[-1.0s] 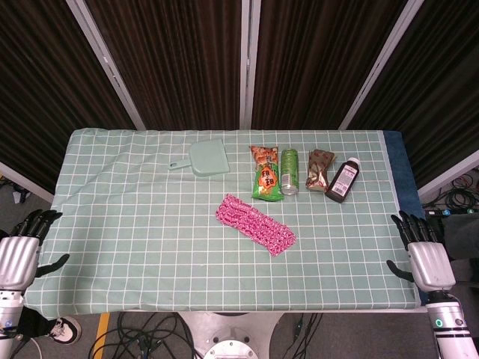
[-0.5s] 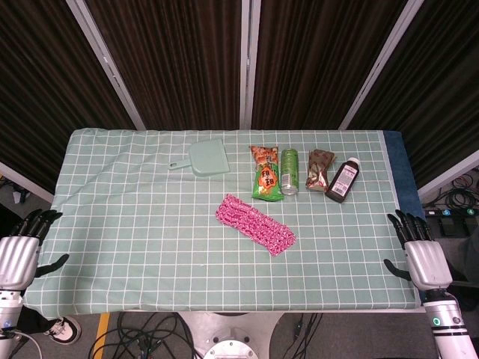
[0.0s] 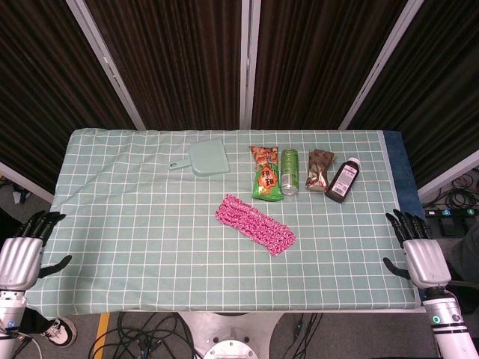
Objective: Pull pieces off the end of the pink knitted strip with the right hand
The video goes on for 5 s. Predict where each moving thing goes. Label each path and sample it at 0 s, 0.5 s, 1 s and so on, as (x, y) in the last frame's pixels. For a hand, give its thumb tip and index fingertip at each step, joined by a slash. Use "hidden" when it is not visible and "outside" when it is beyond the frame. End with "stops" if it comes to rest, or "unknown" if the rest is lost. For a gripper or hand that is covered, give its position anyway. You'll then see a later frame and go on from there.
pink patterned card: (281, 242) (281, 242) (281, 242) (281, 242) (281, 242) (281, 242) (282, 242) (294, 239) (315, 237) (326, 237) (326, 237)
left robot hand: (71, 257)/(65, 215) (69, 257)/(62, 216) (61, 258)/(53, 216) (58, 258)/(49, 216) (60, 258)/(52, 216) stops
right robot hand: (384, 259)/(386, 214) (373, 258)/(359, 214) (326, 268)/(304, 236) (303, 272)/(284, 246) (304, 271)/(286, 243) (302, 270)/(285, 243) (302, 269)/(287, 243) (313, 267)/(298, 240) (331, 266)/(320, 239) (338, 264)/(326, 237) (310, 262)/(295, 235)

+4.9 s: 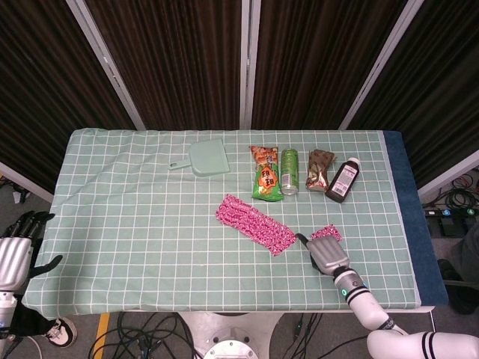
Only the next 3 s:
pink patterned card: (281, 242) (281, 242) (279, 248) (270, 262) (260, 268) stops
left robot hand: (61, 257)/(54, 215) (58, 257)/(49, 215) (58, 257)/(49, 215) (52, 256)/(42, 214) (46, 255)/(34, 212) (44, 254)/(31, 212) (53, 255)/(43, 214)
right robot hand: (312, 262)/(297, 235) (303, 263)/(289, 238) (302, 268)/(287, 244) (295, 282)/(278, 259) (281, 287)/(263, 266) (287, 272)/(269, 248) (359, 239)/(345, 203)

